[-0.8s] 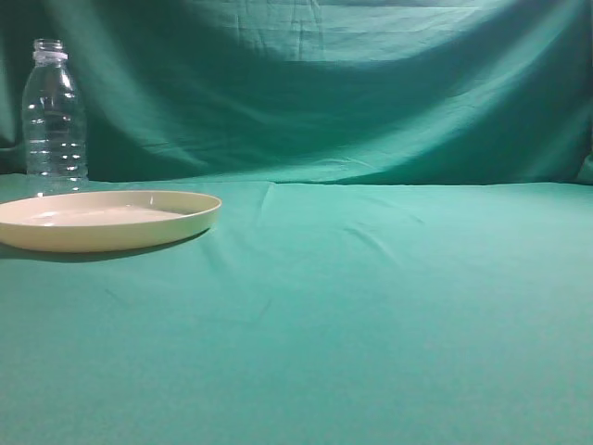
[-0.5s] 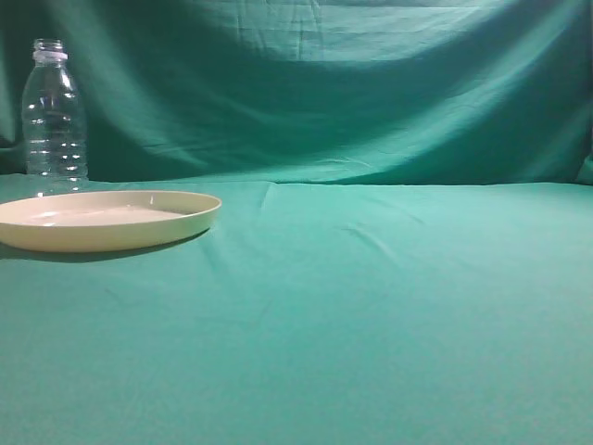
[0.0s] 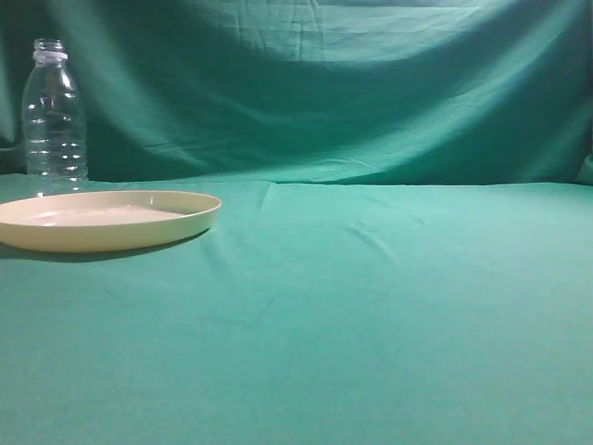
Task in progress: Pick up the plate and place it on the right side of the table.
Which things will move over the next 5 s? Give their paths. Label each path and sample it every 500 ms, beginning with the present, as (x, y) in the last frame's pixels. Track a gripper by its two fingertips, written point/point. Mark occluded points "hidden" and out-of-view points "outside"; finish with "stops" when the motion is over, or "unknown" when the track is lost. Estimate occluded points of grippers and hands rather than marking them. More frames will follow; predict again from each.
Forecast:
cream round plate: (104, 221) (104, 221) (104, 221) (104, 221) (104, 221) (104, 221) (102, 221) (97, 220) (194, 149) (328, 133) (509, 188)
black robot gripper: outside outside outside outside (304, 53)/(321, 60) (237, 140)/(281, 141) (188, 208)/(244, 206) (200, 209)/(220, 216) (278, 115)/(290, 119) (322, 62)/(329, 65) outside

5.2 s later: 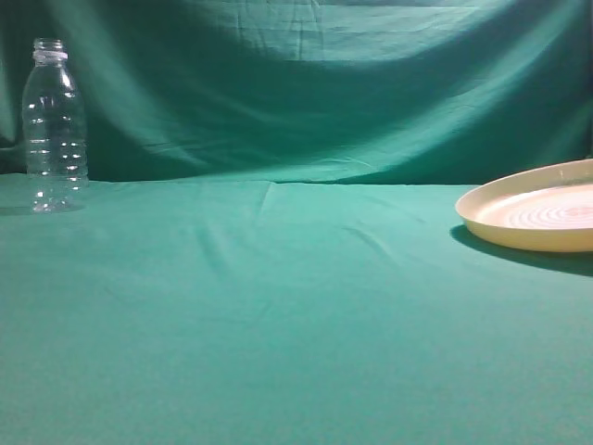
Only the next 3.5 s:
cream round plate: (567, 206) (563, 223) (562, 228) stops

